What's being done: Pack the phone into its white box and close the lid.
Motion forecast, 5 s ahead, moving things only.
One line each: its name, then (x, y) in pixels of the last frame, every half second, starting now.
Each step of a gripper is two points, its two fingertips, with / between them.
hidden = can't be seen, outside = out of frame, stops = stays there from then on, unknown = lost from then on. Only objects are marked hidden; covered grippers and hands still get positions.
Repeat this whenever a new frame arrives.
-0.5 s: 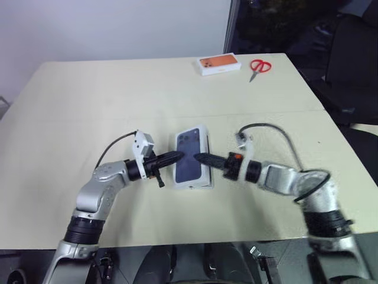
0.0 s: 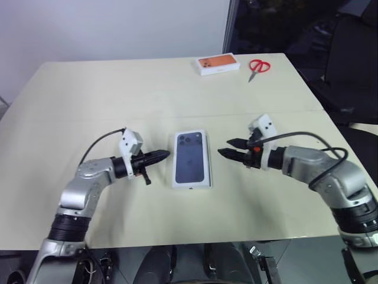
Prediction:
white box lid with blue phone picture: (191, 159) (195, 157) (198, 156) (201, 155) (200, 156) (196, 156) (193, 157) stops
left gripper: (170, 153)/(168, 152) (175, 154)/(173, 153) (179, 155)/(178, 154) (183, 155)/(182, 154) (182, 155)/(181, 154) (177, 147)/(176, 146) (190, 155)/(189, 153) (190, 163)/(188, 161) (188, 169)/(187, 167) (194, 147)/(192, 145) (171, 144)/(165, 137)
right gripper: (217, 150)/(226, 141) (217, 151)/(223, 145) (217, 153)/(220, 150) (218, 156)/(219, 154) (216, 159)/(218, 157) (213, 154)/(215, 153) (210, 161)/(212, 160) (206, 168)/(208, 167) (203, 169)/(204, 168) (204, 144)/(206, 142) (207, 143)/(213, 133)

